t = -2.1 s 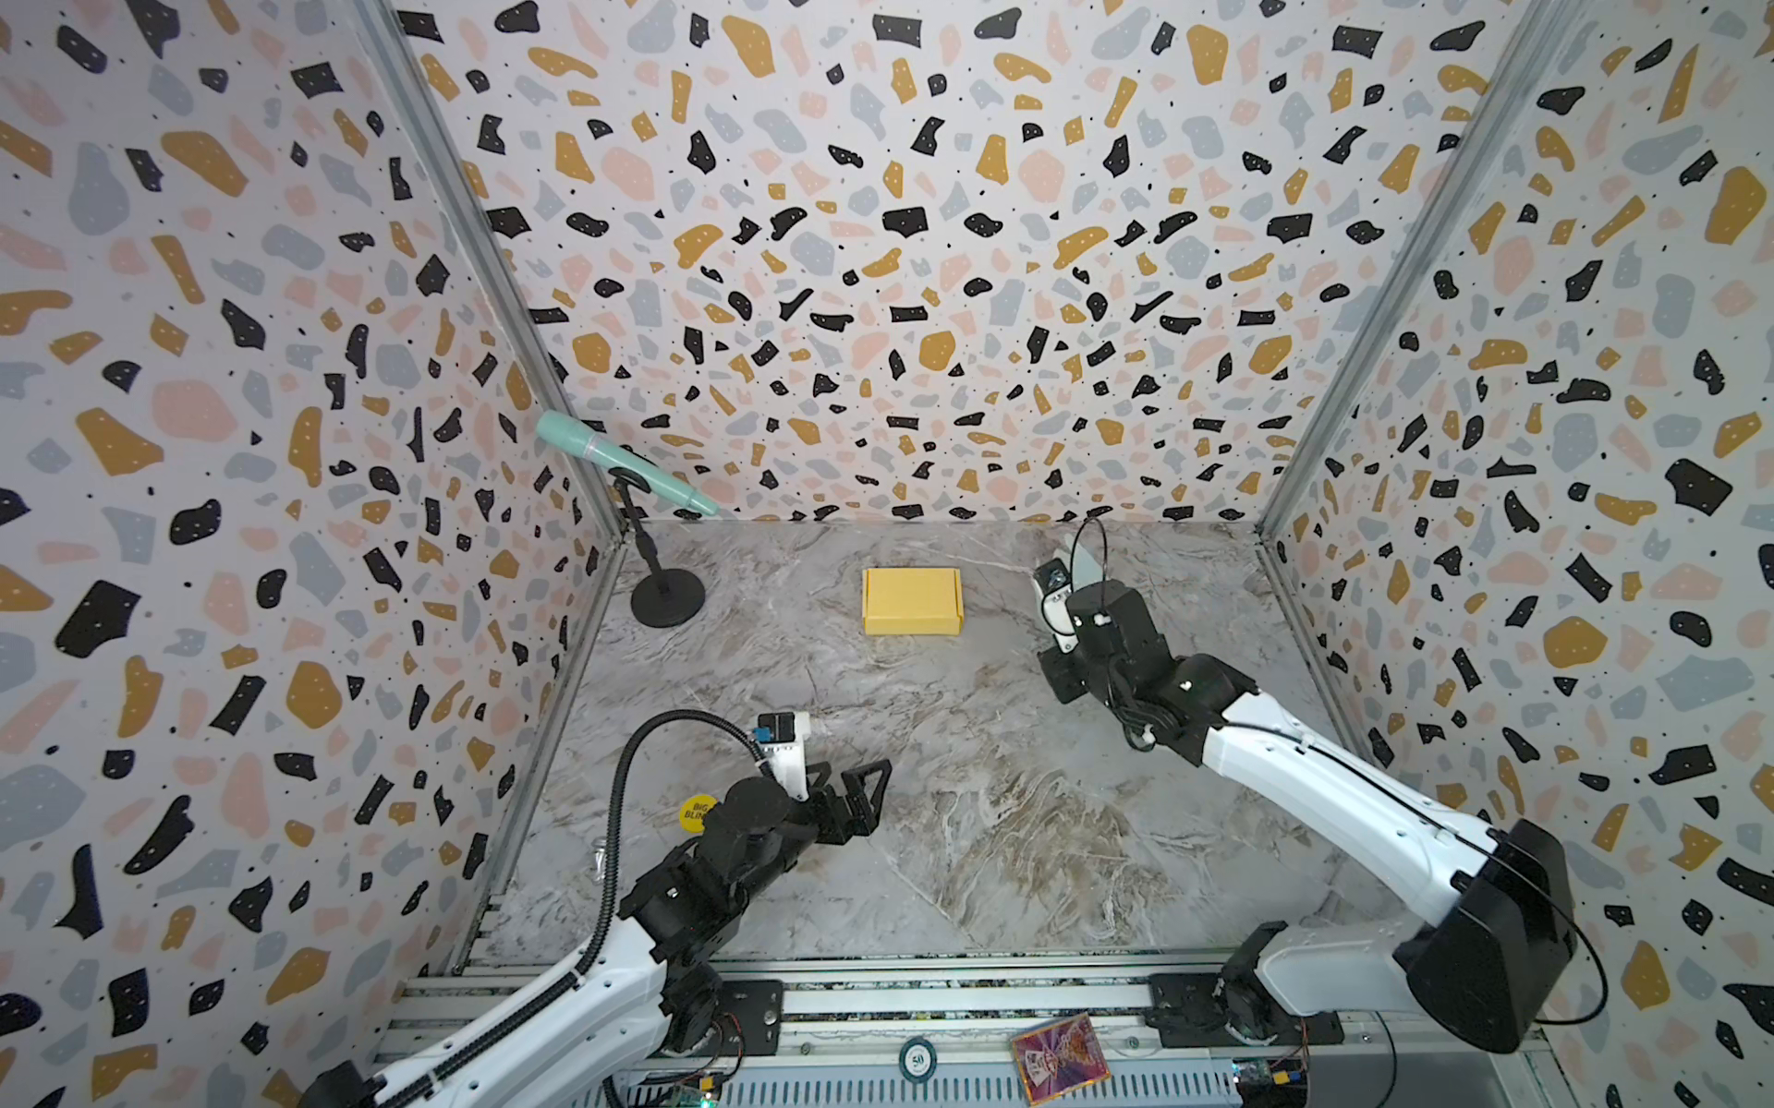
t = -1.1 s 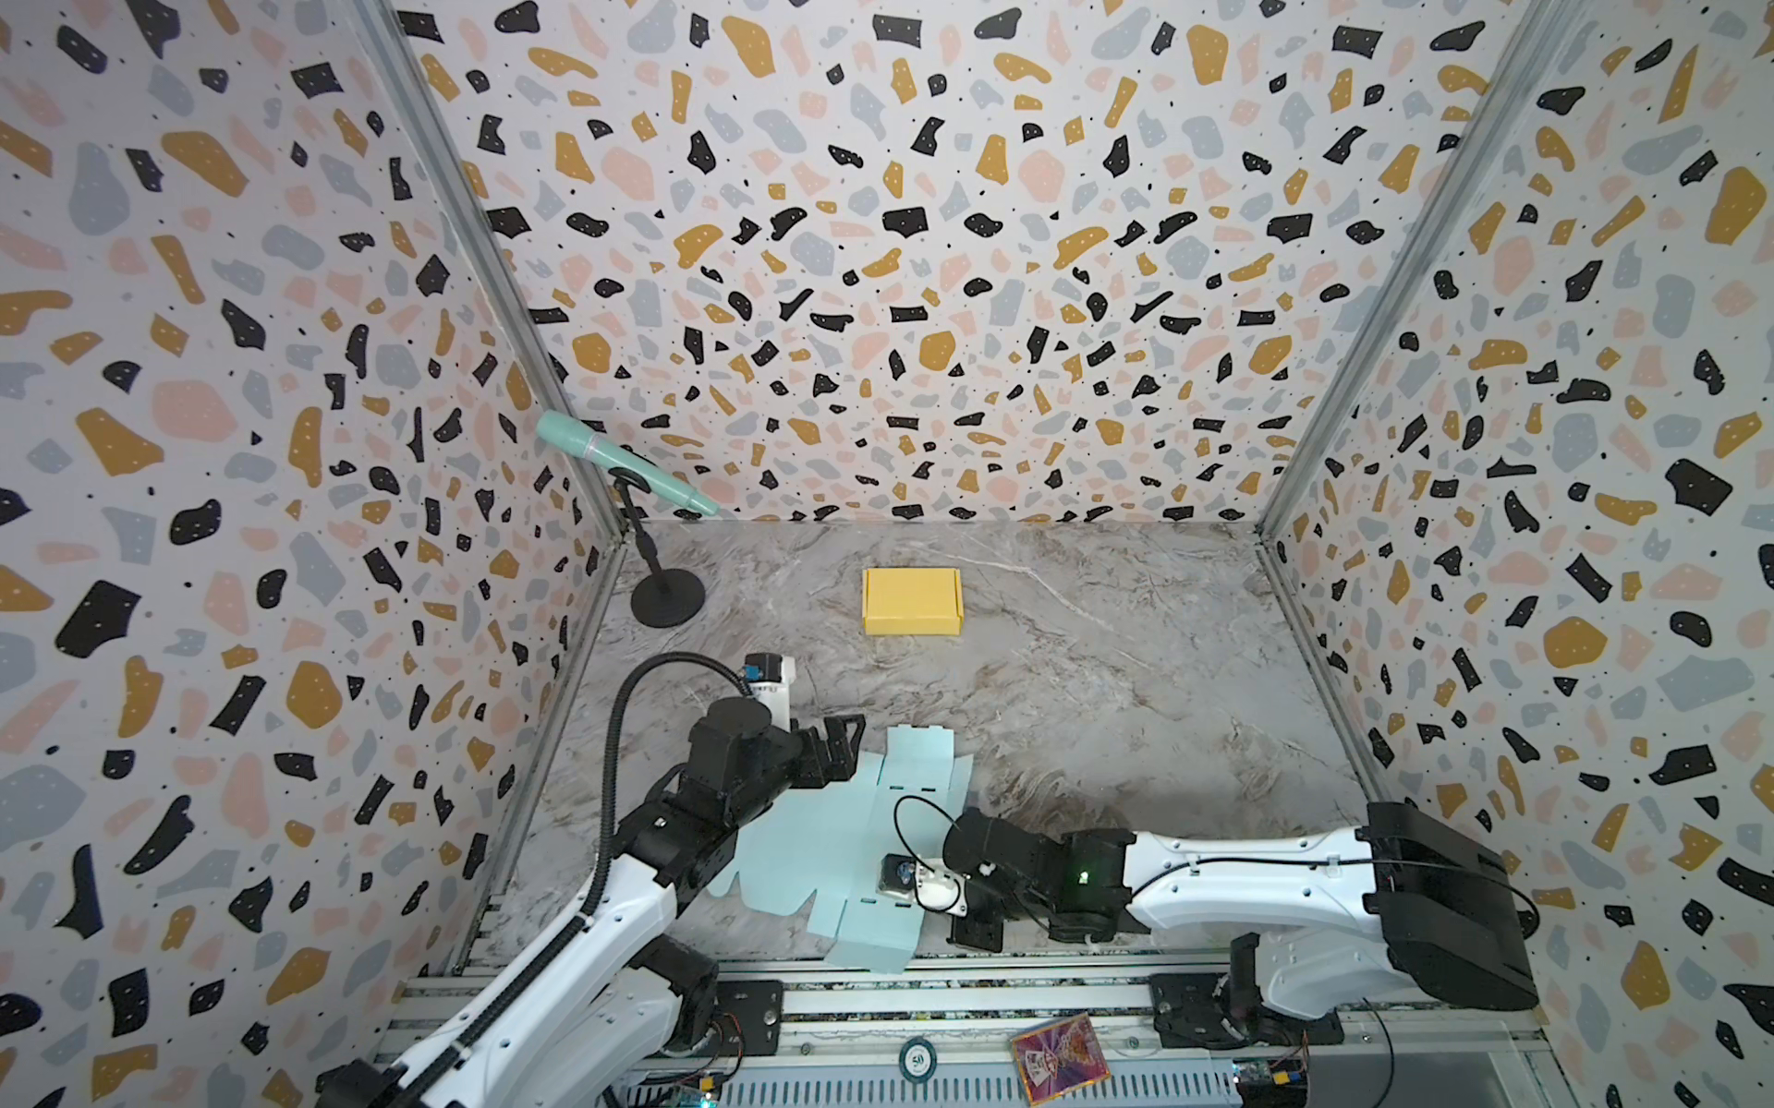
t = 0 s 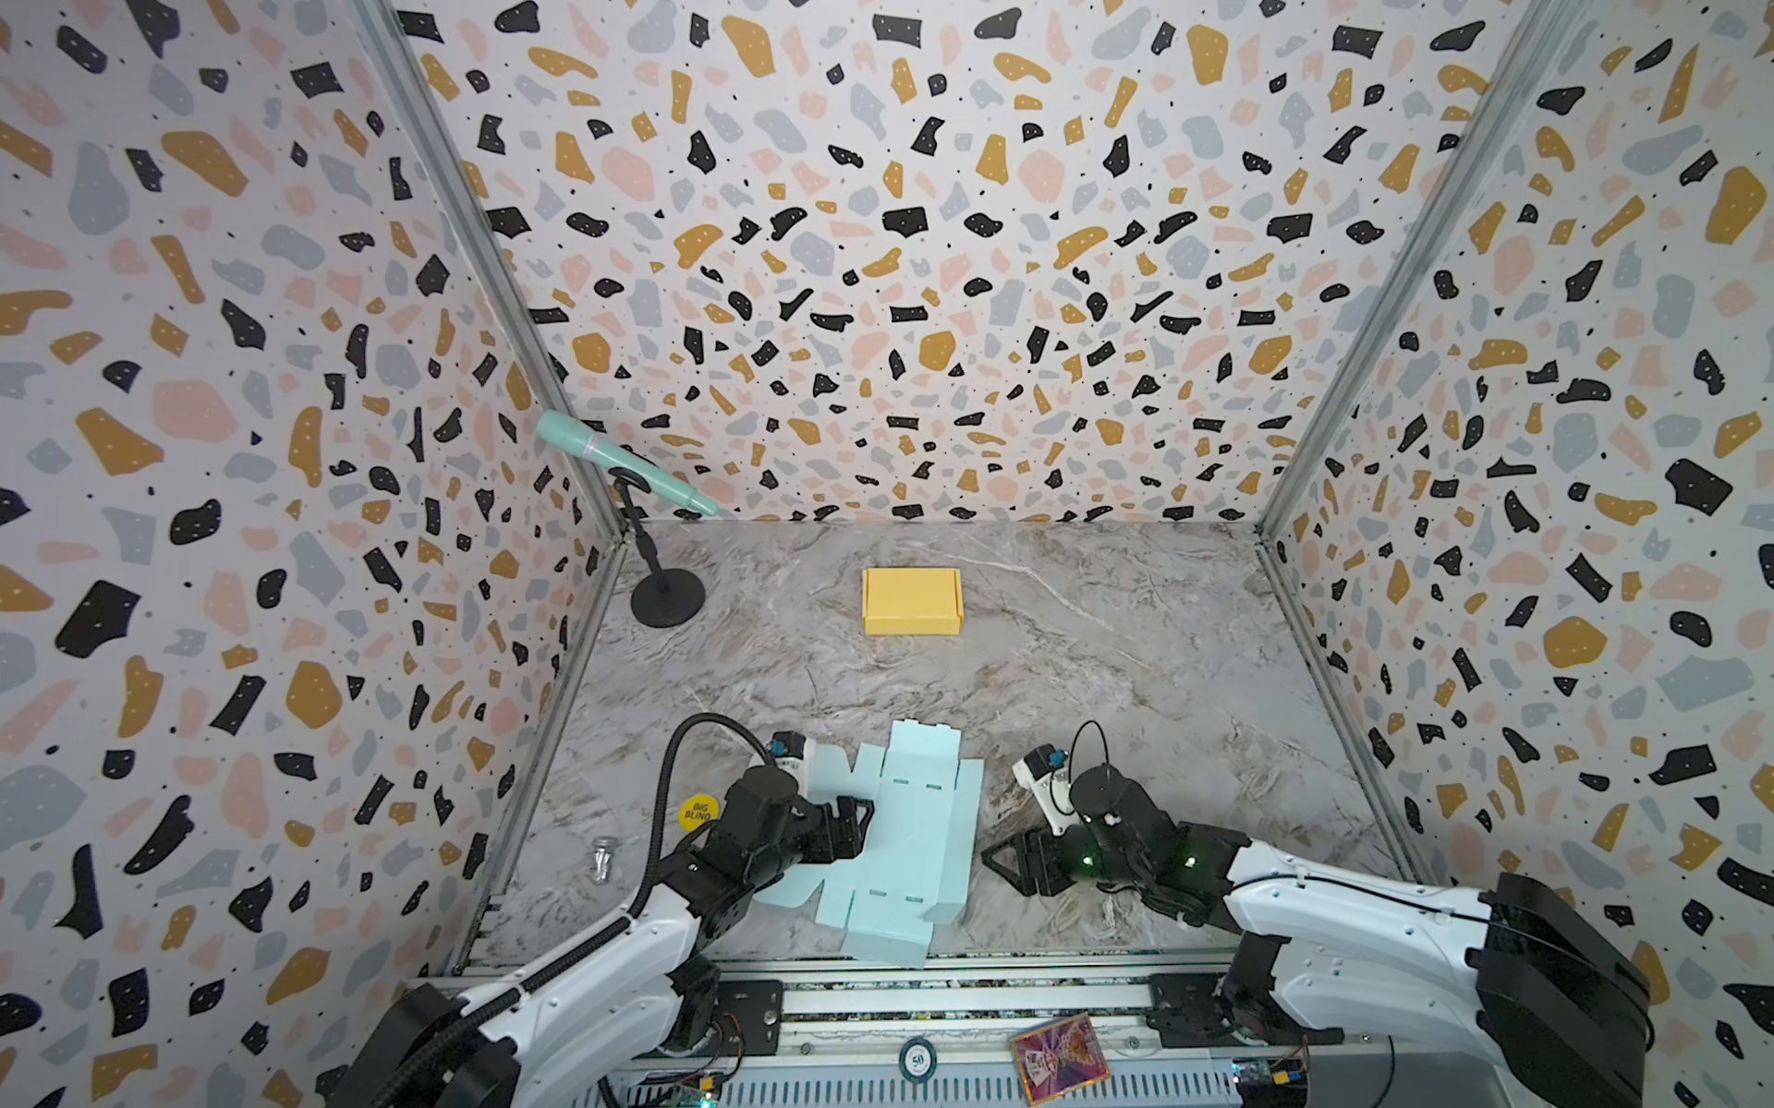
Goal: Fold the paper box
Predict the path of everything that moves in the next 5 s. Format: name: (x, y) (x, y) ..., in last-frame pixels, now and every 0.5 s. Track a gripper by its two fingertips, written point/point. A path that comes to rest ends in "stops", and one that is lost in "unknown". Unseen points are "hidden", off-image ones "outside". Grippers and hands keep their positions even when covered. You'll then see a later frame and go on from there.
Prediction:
light blue paper box: (873, 837) (873, 837) (863, 834) (862, 826) (929, 781) (945, 780) (957, 782) (969, 784) (970, 789) (975, 802) (968, 821)
left gripper: (873, 803)/(859, 848) (876, 816)/(859, 861) (881, 822)/(864, 872) (884, 820)/(865, 873) (884, 825)/(865, 875) (893, 815)/(874, 863) (902, 804)/(884, 850) (911, 793)/(895, 837) (909, 803)/(890, 849) stops
right gripper: (981, 856)/(1015, 886) (963, 853)/(991, 879) (954, 848)/(982, 873) (961, 837)/(987, 862) (1029, 795)/(1046, 817) (1038, 791)/(1056, 813) (1043, 790)/(1061, 811) (1047, 790)/(1067, 809) (1058, 779)/(1078, 801) (1048, 750)/(1063, 780) (1035, 763)/(1049, 791)

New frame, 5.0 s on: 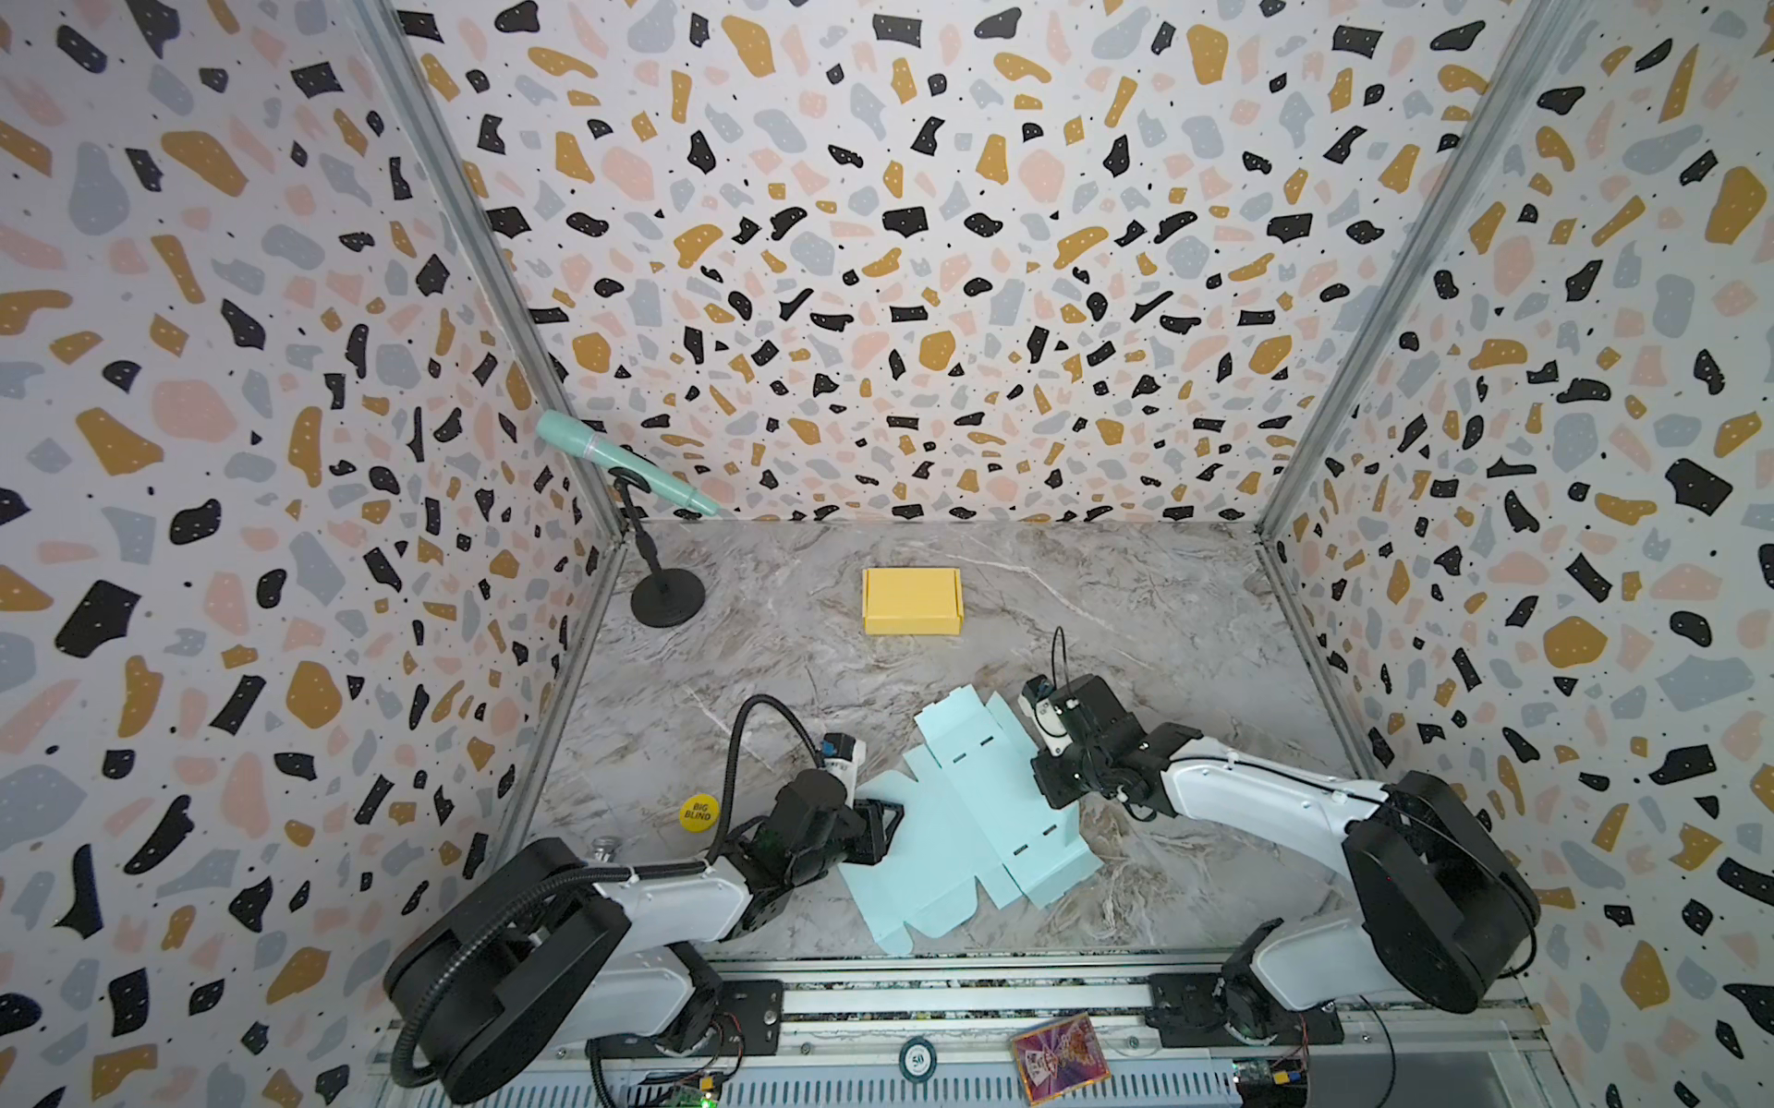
light blue paper box: (967, 823) (954, 829) (941, 836) (929, 842) (930, 836) (931, 829) (931, 830) (933, 834) (932, 833) (918, 831) (925, 844)
left gripper: (904, 806)/(884, 853) (911, 801)/(890, 848) (918, 797)/(895, 842) (926, 792)/(901, 837) (917, 734)/(897, 775) (908, 676)/(893, 713) (918, 669)/(902, 708) (927, 681)/(910, 719) (927, 710)/(911, 746) (923, 746)/(907, 782) (866, 743)/(849, 776)
right gripper: (1034, 765)/(1048, 792) (1003, 765)/(1018, 792) (973, 766)/(989, 792) (942, 767)/(959, 792) (951, 760)/(967, 788) (960, 752)/(974, 785) (962, 751)/(976, 784) (962, 751)/(977, 784) (959, 753)/(975, 786) (949, 761)/(965, 792) (953, 775)/(970, 803)

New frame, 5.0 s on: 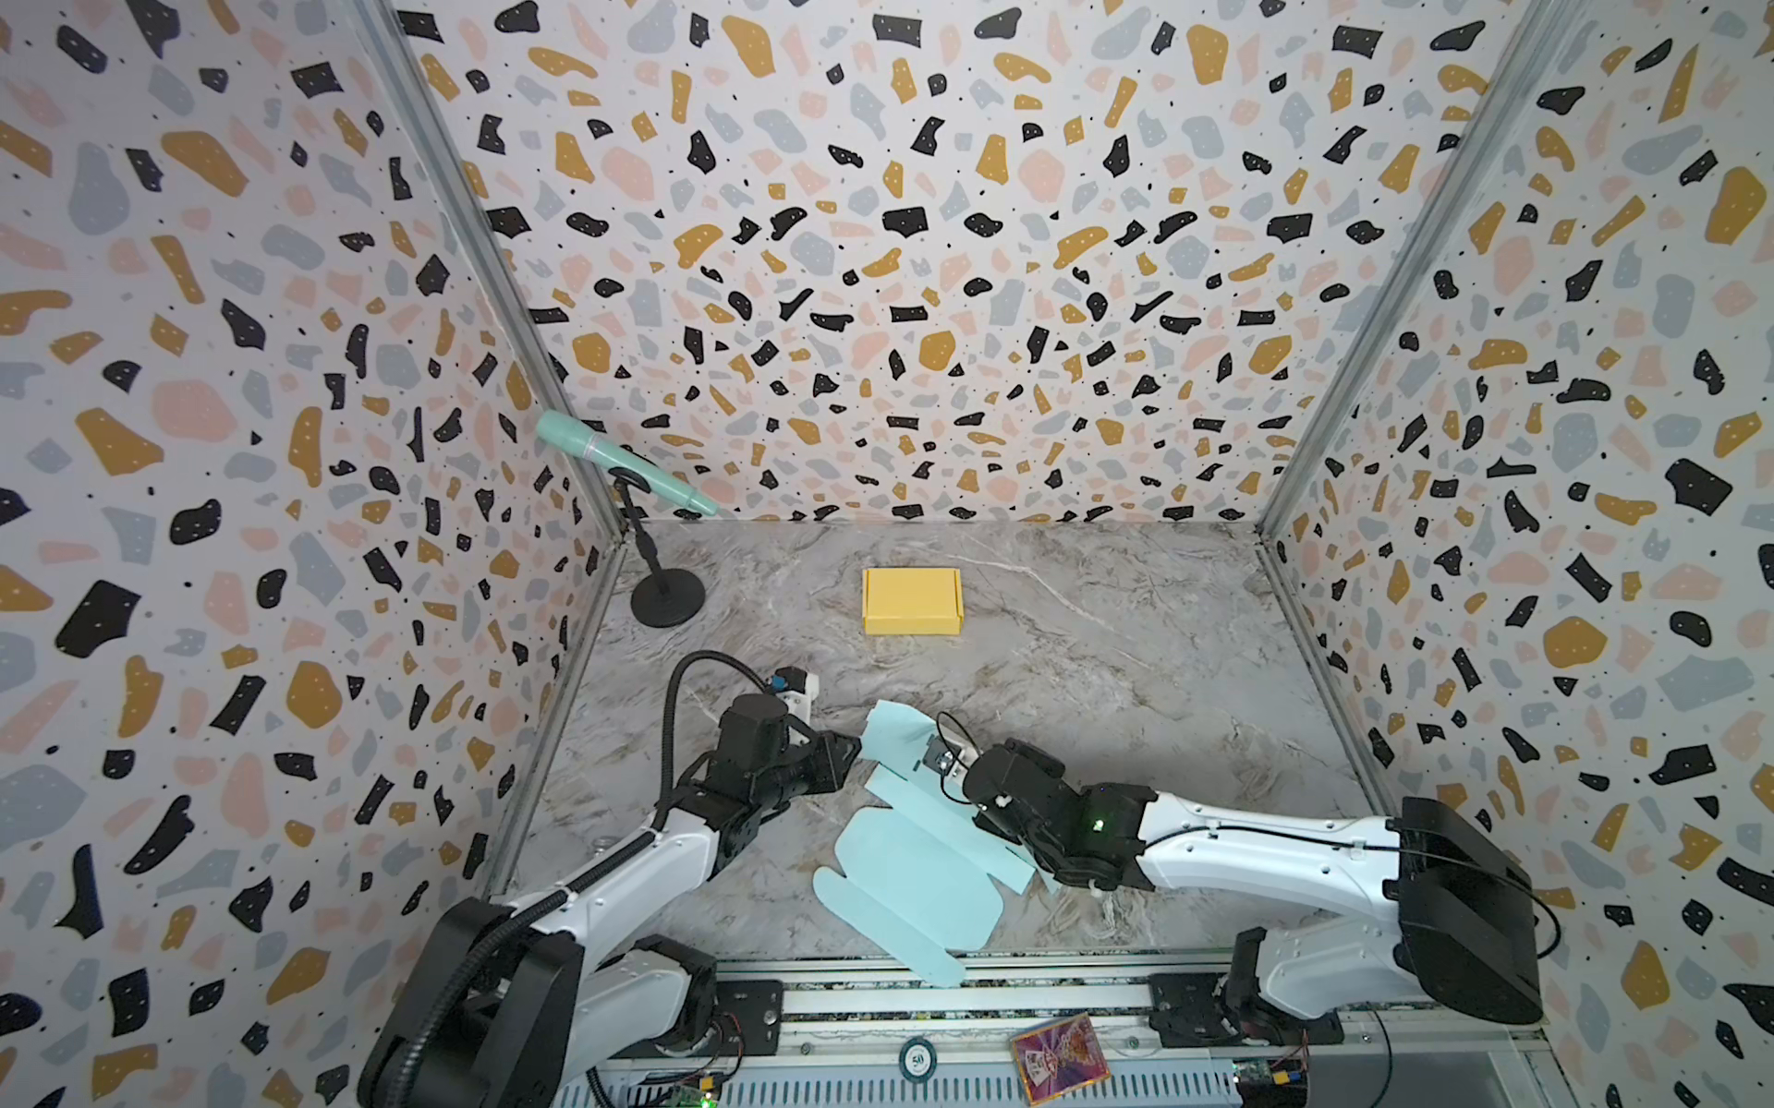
light blue paper box: (926, 845) (933, 831) (938, 820) (944, 810) (949, 801) (951, 803) stops
left gripper: (862, 742)/(845, 776) (865, 754)/(852, 785) (879, 751)/(865, 777) (892, 752)/(876, 779) (903, 744)/(886, 772) (927, 748)/(910, 776) (933, 748)/(914, 776) (944, 750)/(921, 780) (935, 732)/(910, 765) (914, 705)/(891, 740) (893, 676)/(873, 709)
right gripper: (954, 776)/(970, 803) (973, 762)/(989, 794) (984, 755)/(1001, 788) (989, 751)/(1005, 784) (992, 745)/(1009, 778) (992, 745)/(1009, 778) (992, 745)/(1009, 778) (990, 751)/(1007, 784) (980, 753)/(998, 784) (966, 753)/(984, 781) (952, 753)/(973, 776)

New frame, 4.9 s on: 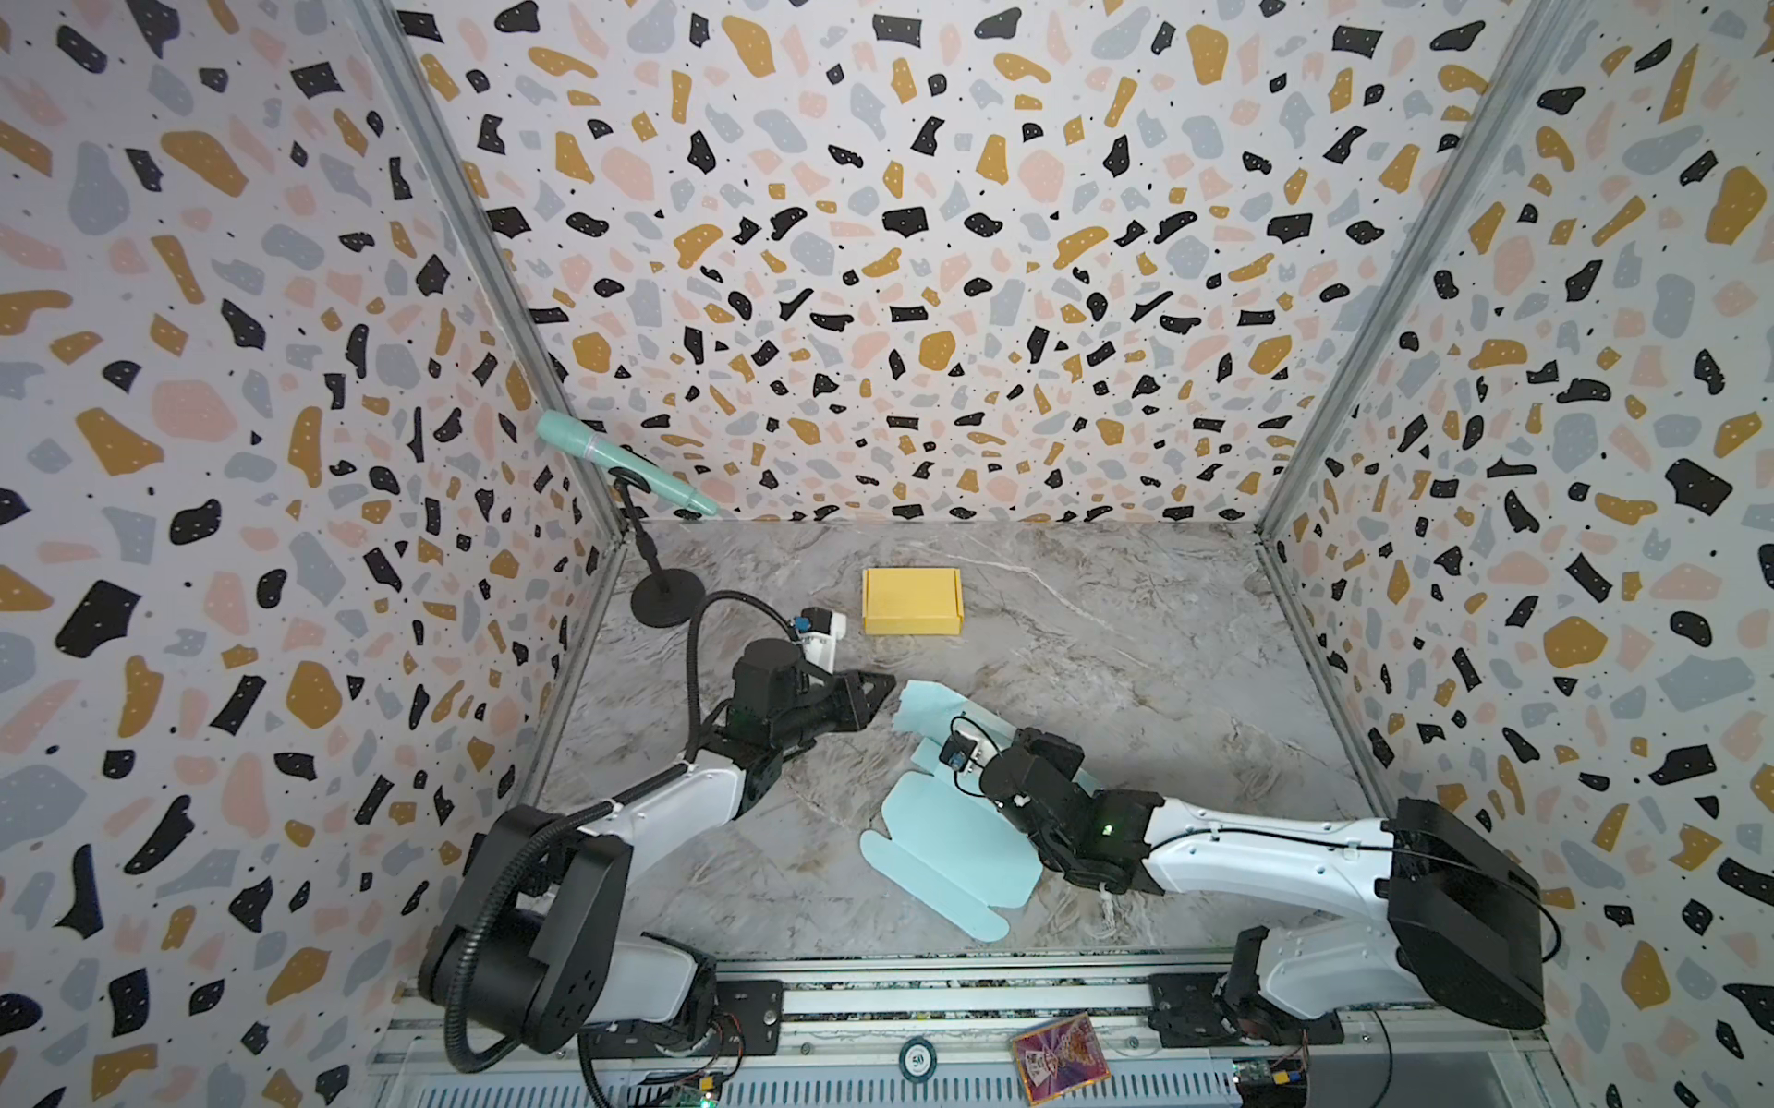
light blue paper box: (959, 812) (967, 809) (967, 812) (970, 811) (967, 823) (964, 829) (951, 842) stops
left gripper: (895, 679)/(873, 715) (887, 670)/(873, 695) (912, 690)/(892, 723) (914, 725)/(892, 761) (912, 762)/(887, 798) (915, 770)/(893, 809) (920, 767)/(903, 812) stops
right gripper: (956, 753)/(976, 778) (940, 753)/(965, 770) (923, 762)/(951, 778) (917, 766)/(944, 782) (914, 785)/(939, 798) (906, 796)/(934, 807) (898, 803)/(926, 815) (898, 806)/(926, 817) (901, 806)/(929, 817) (937, 781)/(956, 823) (945, 716)/(981, 756)

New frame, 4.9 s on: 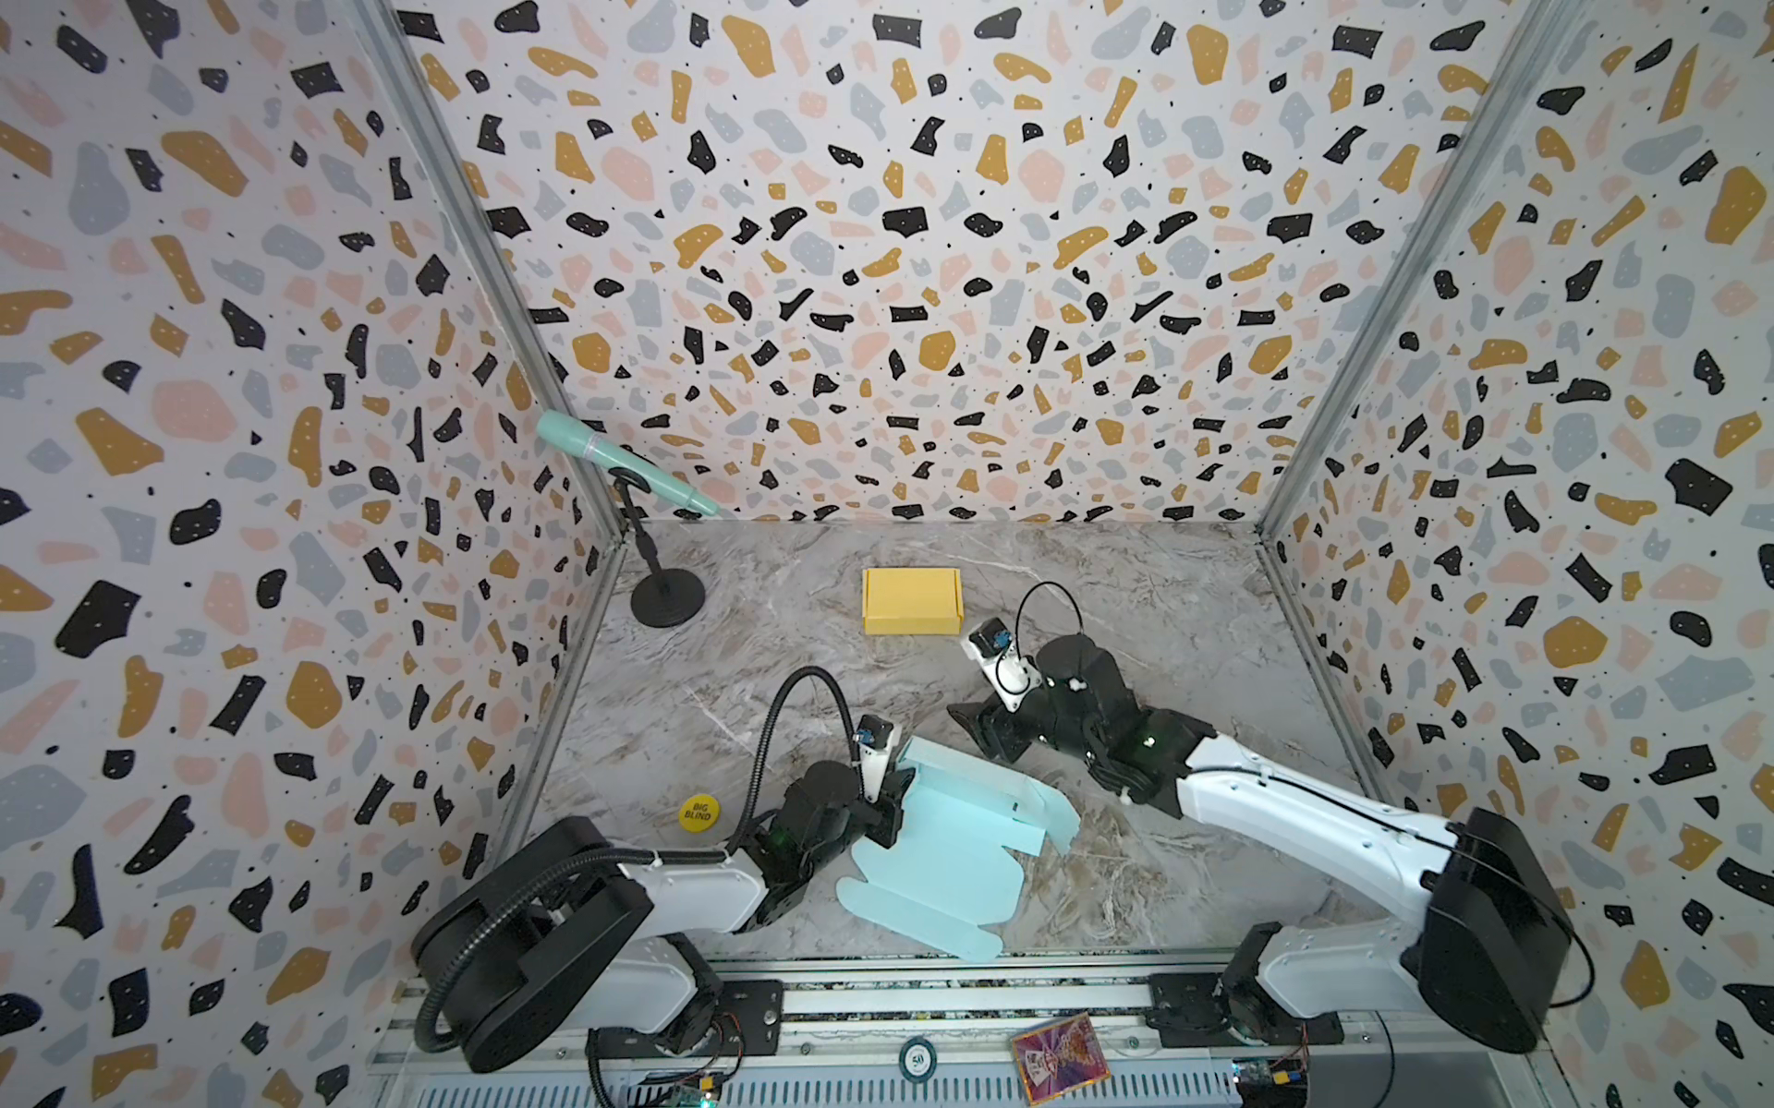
light blue paper box: (948, 845) (940, 853) (937, 850) (940, 849) (942, 848) (942, 848) (941, 849) (938, 850) (933, 850) (953, 833) (972, 775)
left gripper: (912, 776)/(898, 825) (912, 773)/(901, 823) (912, 773)/(904, 817) (912, 776)/(905, 819) (912, 778)/(906, 821) (912, 778)/(906, 824) (912, 778)/(905, 824) (910, 778)/(902, 823) (906, 777)/(899, 823) (906, 763)/(900, 810) (913, 706)/(908, 753)
right gripper: (951, 709)/(987, 753) (923, 742)/(956, 765) (920, 751)/(954, 770) (922, 758)/(957, 779) (924, 762)/(960, 785) (926, 762)/(962, 787) (926, 764)/(962, 788) (926, 765)/(962, 789) (920, 761)/(958, 786) (924, 704)/(967, 737) (1019, 629)/(1057, 699)

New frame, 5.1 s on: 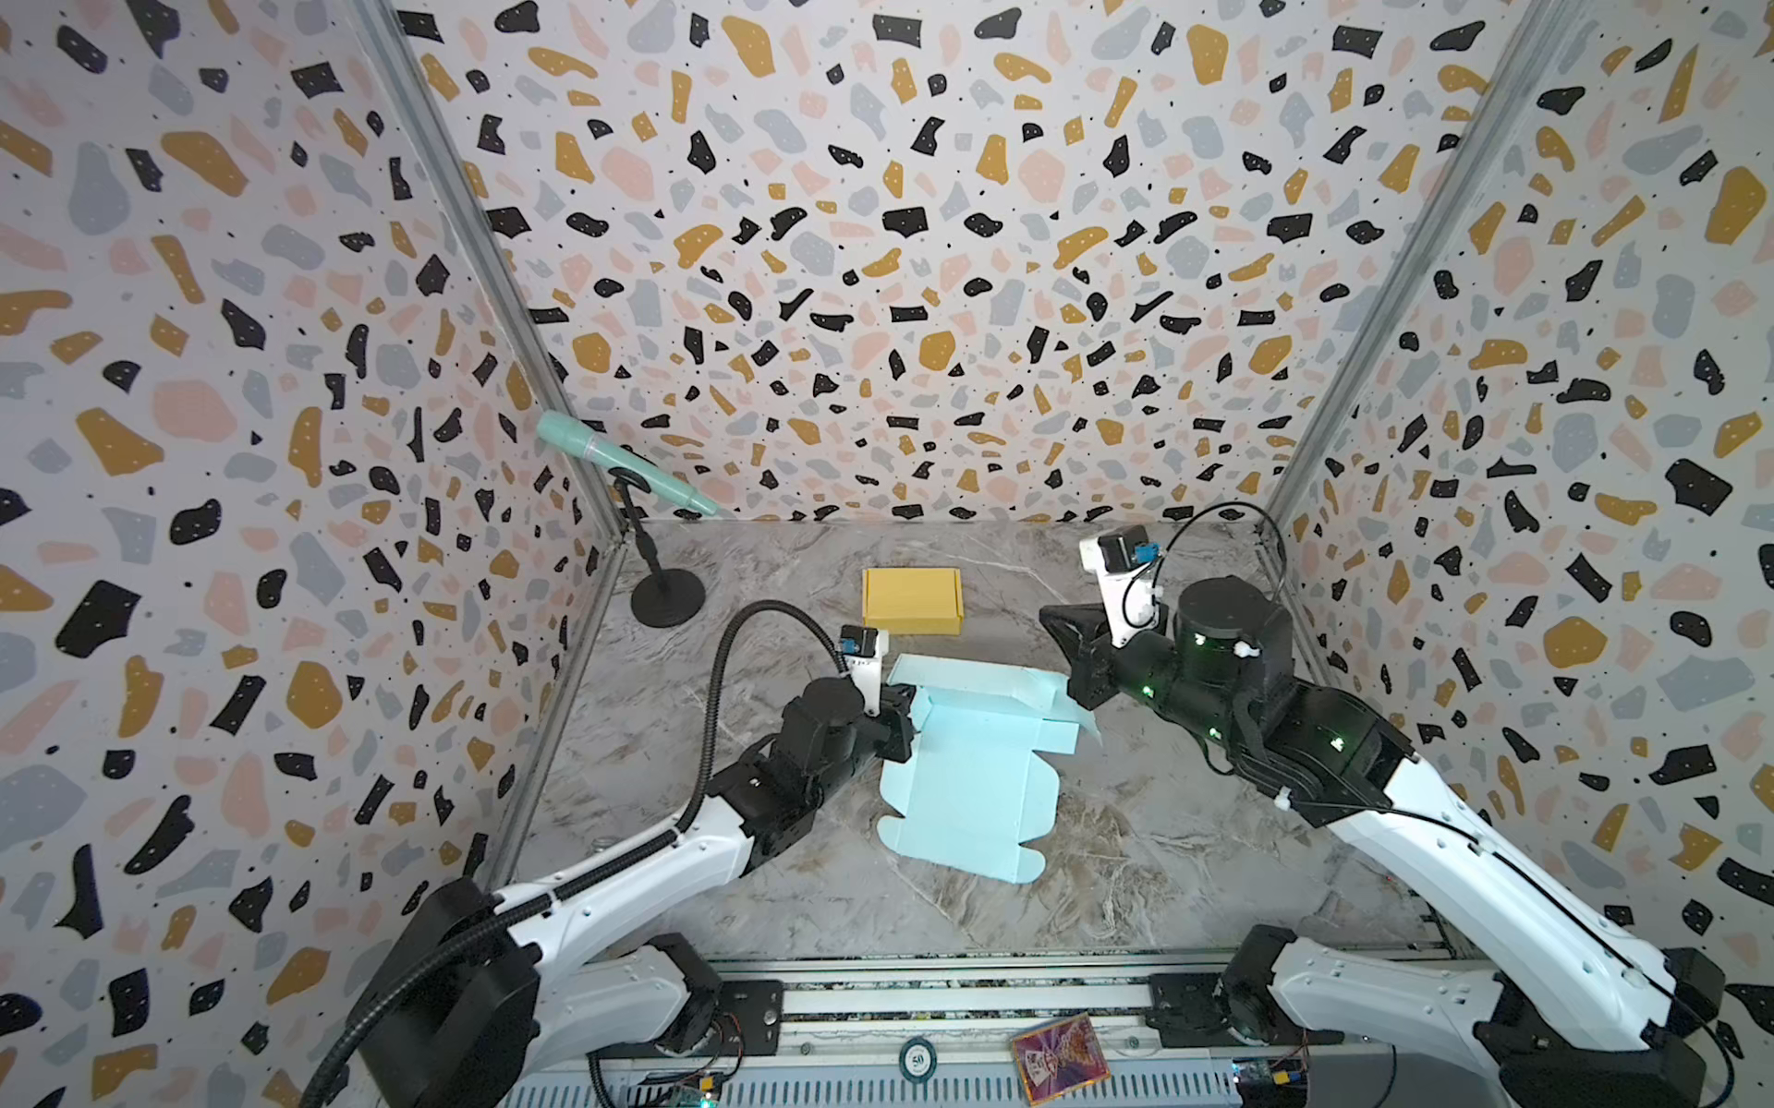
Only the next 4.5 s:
light blue paper box: (976, 762) (951, 756) (948, 753) (941, 738) (930, 713) (934, 717) (934, 720) (933, 725) (930, 738) (920, 753)
left gripper: (915, 692)/(909, 740) (892, 701)/(892, 742) (889, 699)/(889, 740) (879, 687)/(875, 728) (867, 665)/(851, 706) (875, 663)/(855, 704) stops
right gripper: (1042, 615)/(1078, 692) (1001, 679)/(1015, 720) (987, 679)/(1003, 724) (1002, 674)/(1008, 713) (1062, 671)/(1041, 695) (1038, 666)/(1013, 691) (1027, 664)/(995, 688) (1028, 661)/(1000, 684) (1033, 660)/(1013, 682) (1006, 668)/(998, 690)

